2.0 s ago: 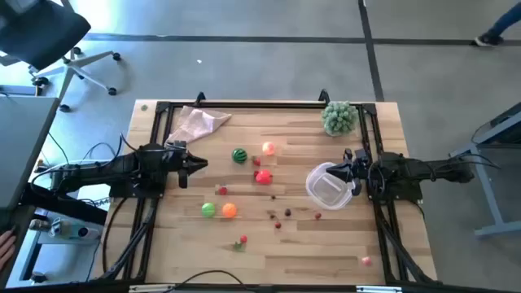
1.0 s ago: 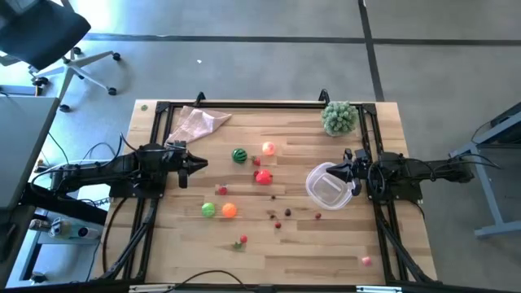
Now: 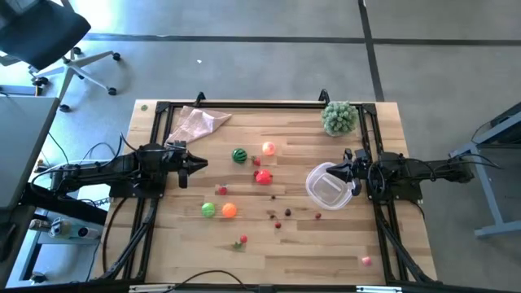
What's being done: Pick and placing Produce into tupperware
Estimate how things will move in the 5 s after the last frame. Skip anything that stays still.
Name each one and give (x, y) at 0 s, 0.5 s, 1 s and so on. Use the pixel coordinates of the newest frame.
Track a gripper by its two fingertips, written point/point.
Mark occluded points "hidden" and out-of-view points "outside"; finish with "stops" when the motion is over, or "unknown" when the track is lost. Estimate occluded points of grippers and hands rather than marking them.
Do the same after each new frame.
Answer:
robot's left gripper: (208, 163)/(209, 165) (208, 163)/(209, 165) (209, 162)/(209, 164) (208, 154)/(208, 156) (202, 157)/(201, 159) (205, 144)/(204, 146) (206, 133)/(206, 136) (218, 132)/(219, 134) (217, 129)/(218, 131) (221, 143)/(223, 145) (232, 157)/(233, 159)
robot's right gripper: (327, 170)/(327, 170) (327, 170)/(327, 170) (327, 170)/(327, 170) (327, 170)/(327, 170) (327, 170)/(327, 170) (327, 168)/(327, 168) (358, 140)/(358, 140) (355, 131)/(355, 131) (334, 152)/(334, 152) (327, 181)/(327, 181) (319, 184)/(319, 184)

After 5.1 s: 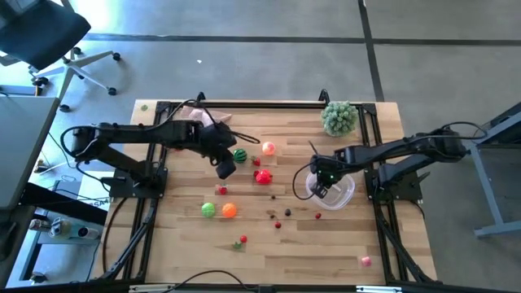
clear plastic container: (330, 186) (329, 186) (311, 177) (293, 167) (282, 161) stops
robot's left gripper: (234, 159)/(235, 161) (225, 170)/(226, 173) (224, 167)/(225, 169) (224, 167)/(225, 169) (223, 168)/(224, 170) (225, 167)/(225, 169) (238, 160)/(238, 162) (238, 157)/(238, 159) (239, 162)/(240, 164) (226, 158)/(226, 160) (219, 166)/(219, 168)
robot's right gripper: (319, 184)/(319, 184) (309, 179)/(309, 179) (292, 170)/(292, 170) (272, 163)/(272, 163) (266, 155)/(266, 155) (275, 158)/(275, 158) (276, 158)/(276, 158) (286, 146)/(286, 146) (301, 155)/(301, 155) (319, 170)/(319, 170) (325, 184)/(325, 184)

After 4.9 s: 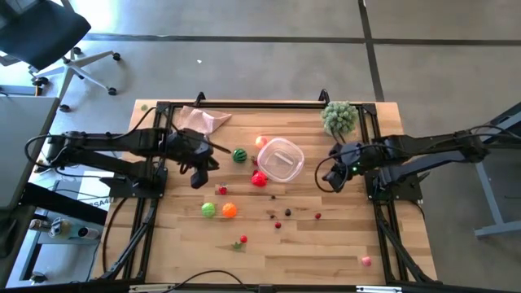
robot's right gripper: (323, 180)/(323, 180) (350, 215)/(350, 215) (368, 238)/(368, 238) (358, 239)/(358, 239) (363, 244)/(363, 244) (369, 256)/(375, 250) (365, 265)/(371, 259) (365, 267)/(371, 261) stops

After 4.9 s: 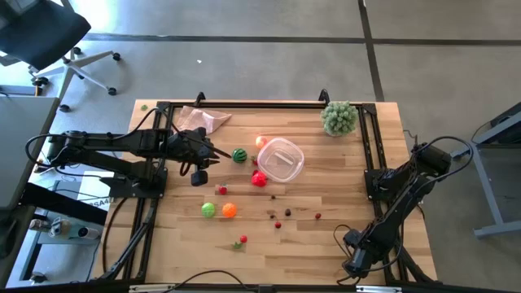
robot's right gripper: (363, 269)/(372, 262) (363, 270)/(372, 263) (364, 271)/(373, 265) (364, 271)/(372, 265) (362, 269)/(368, 265) (361, 268)/(366, 264) (322, 234)/(326, 232) (296, 155)/(299, 153) (281, 136)/(284, 132) (281, 157)/(283, 154) (278, 161)/(281, 157)

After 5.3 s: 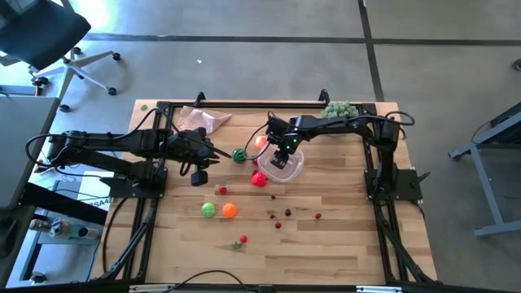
robot's right gripper: (278, 161)/(281, 155) (278, 153)/(281, 147) (310, 158)/(317, 155) (327, 199)/(335, 199) (319, 211)/(326, 213) (316, 216)/(324, 217) (313, 217)/(321, 219) (314, 215)/(320, 216) (315, 214)/(319, 215) (315, 216)/(319, 217) (312, 218)/(318, 219)

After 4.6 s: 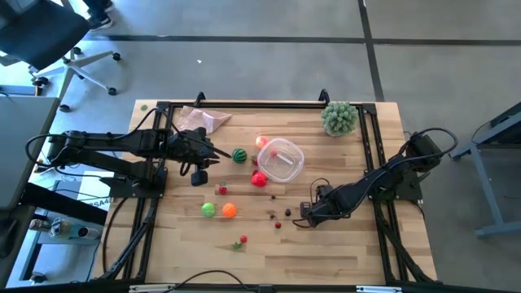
robot's right gripper: (315, 216)/(319, 217) (312, 218)/(318, 219) (313, 221)/(320, 221) (314, 222)/(321, 223) (315, 222)/(320, 222) (309, 216)/(314, 216) (288, 160)/(292, 159) (288, 144)/(291, 142) (280, 163)/(283, 160) (282, 164)/(286, 161) (279, 162)/(283, 158)

